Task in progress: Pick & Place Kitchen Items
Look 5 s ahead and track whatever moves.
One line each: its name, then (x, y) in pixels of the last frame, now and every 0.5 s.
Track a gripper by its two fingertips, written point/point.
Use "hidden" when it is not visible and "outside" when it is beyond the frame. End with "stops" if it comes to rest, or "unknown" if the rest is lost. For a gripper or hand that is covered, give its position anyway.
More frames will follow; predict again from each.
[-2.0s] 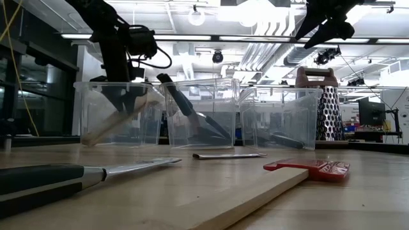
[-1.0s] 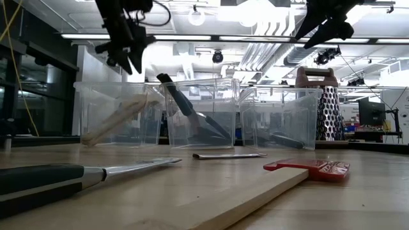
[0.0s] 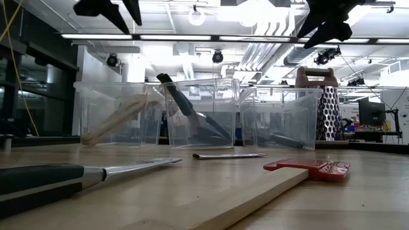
black-handled metal knife: (80, 179) (80, 179) (80, 179) (80, 179) (80, 179) (80, 179) (80, 179) (79, 179) (73, 178) (42, 170) (25, 164)
robot's left gripper: (130, 35)/(141, 28) (124, 29)/(138, 18) (101, 37)/(123, 23) (98, 65)/(128, 48) (112, 67)/(141, 45) (141, 73)/(142, 72) (118, 129)/(118, 129) (75, 148)/(75, 148) (89, 164)/(89, 164) (35, 180)/(35, 180) (12, 125)/(12, 125)
robot's right gripper: (299, 38)/(305, 48) (300, 38)/(306, 48) (303, 41)/(310, 51) (303, 41)/(311, 52) (303, 41)/(311, 52) (304, 42)/(312, 52) (306, 43)/(314, 53) stops

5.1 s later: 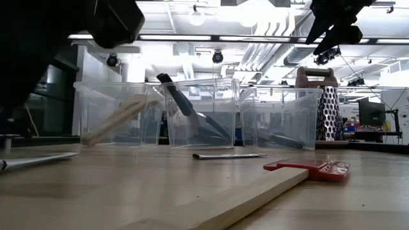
black-handled metal knife: (22, 163) (21, 163) (21, 163) (27, 156) (35, 147) (43, 138) (150, 47) (239, 22) (255, 23) (248, 23) (243, 21)
robot's left gripper: (14, 107)/(14, 107) outside outside outside outside outside (151, 58)/(160, 52) (247, 17)/(251, 10) (252, 20)/(254, 15) (246, 20)/(247, 15) (242, 16)/(242, 11)
robot's right gripper: (307, 45)/(315, 54) (308, 46)/(316, 55) (309, 46)/(316, 55) (309, 46)/(316, 55) (309, 46)/(316, 55) (309, 46)/(316, 55) (309, 46)/(316, 55) (305, 41)/(312, 52) (299, 28)/(304, 43) (281, 1)/(281, 20) (251, 13)/(255, 29)

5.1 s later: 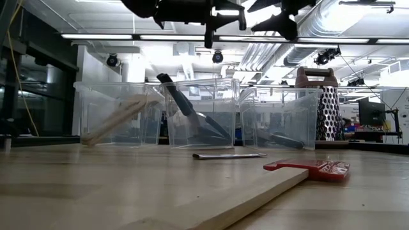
black-handled metal knife: (242, 21) (241, 21) (241, 23) (243, 25) (248, 34) (265, 55) (280, 65) (287, 69) (289, 82) (288, 88) (284, 94)
robot's left gripper: (242, 15)/(242, 11) (241, 14)/(242, 9) (241, 14)/(242, 9) (241, 16)/(242, 8) (237, 27)/(238, 13) (228, 43)/(230, 30) (228, 45)/(230, 31) (227, 46)/(230, 33) (223, 53)/(226, 40) stops
robot's right gripper: (249, 14)/(253, 30) (233, 13)/(237, 29) (233, 19)/(236, 26) (234, 20)/(236, 27) (239, 32)/(242, 38) (259, 59)/(263, 63) (278, 70)/(282, 73) (291, 76)/(295, 77) (301, 83)/(304, 84) (294, 90)/(298, 91) (290, 96)/(294, 96)

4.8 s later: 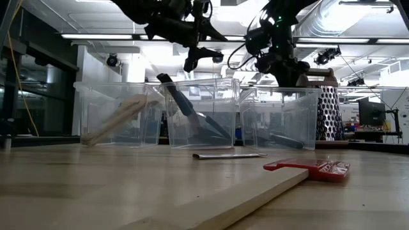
black-handled metal knife: (286, 91) (281, 99) (280, 105) (281, 133) (281, 140) stops
robot's left gripper: (222, 55)/(225, 41) (221, 55)/(225, 42) (221, 56)/(225, 43) (220, 57)/(224, 44) (217, 61)/(221, 47) (211, 56)/(217, 41) (212, 38)/(223, 18) (185, 17)/outside (146, 31)/outside (142, 27)/outside (170, 68)/(196, 14)
robot's right gripper: (289, 93)/(293, 93) (290, 102)/(294, 102) (291, 110)/(295, 109) (289, 110)/(296, 110) (287, 89)/(294, 90) (284, 53)/(292, 57) (293, 16)/(299, 24) outside/(308, 1) outside outside/(318, 3) outside/(328, 4)

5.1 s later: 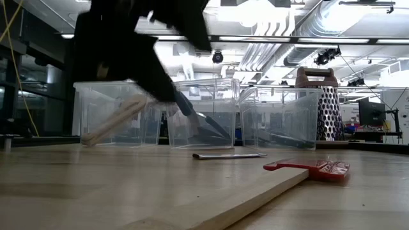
red spatula with wooden handle: (265, 188) (265, 188) (265, 188) (265, 188) (265, 188) (265, 188) (265, 188) (265, 188) (257, 187) (233, 180) (273, 171)
slim metal peeler: (229, 156) (229, 156) (229, 156) (229, 156) (229, 156) (229, 156) (229, 156) (229, 156) (229, 156) (229, 156) (241, 155)
robot's left gripper: (174, 87)/(203, 41) (155, 107)/(177, 77) (137, 110)/(154, 83) (129, 109)/(145, 80) (127, 108)/(144, 77) (132, 104)/(152, 70) (135, 102)/(160, 66) (139, 101)/(169, 66) (142, 100)/(175, 65) (152, 94)/(188, 57) (163, 96)/(197, 64)
robot's right gripper: outside/(329, 3) outside (363, 17)/(363, 17) (362, 103)/(362, 103) (325, 126)/(325, 126) (310, 129)/(310, 129) (321, 173)/(321, 173) (277, 169)/(277, 169) (312, 210)/(311, 210) (227, 189)/(227, 189) (215, 184)/(215, 184)

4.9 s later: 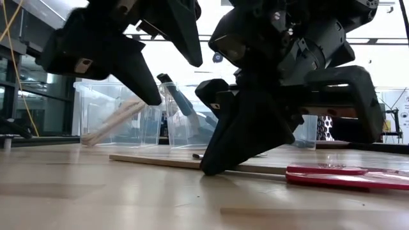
red spatula with wooden handle: (268, 170) (292, 174) (291, 174) (289, 173) (290, 174) (291, 174) (290, 174) (286, 172) (286, 169) (272, 63) (263, 13)
slim metal peeler: (229, 156) (288, 152) (306, 151) stops
robot's left gripper: (158, 96)/(193, 62) (165, 75)/(187, 48) (176, 75)/(194, 53) (170, 78)/(188, 57) (156, 80)/(172, 61) (154, 16)/outside outside outside outside outside outside
robot's right gripper: (213, 182)/(213, 182) (238, 161)/(238, 161) (278, 77)/(278, 77) (328, 112)/(293, 110) (305, 157)/(267, 149) (313, 167)/(275, 161) (322, 192)/(284, 186) (308, 191)/(296, 189) (317, 177)/(305, 176) (288, 80)/(279, 82) outside

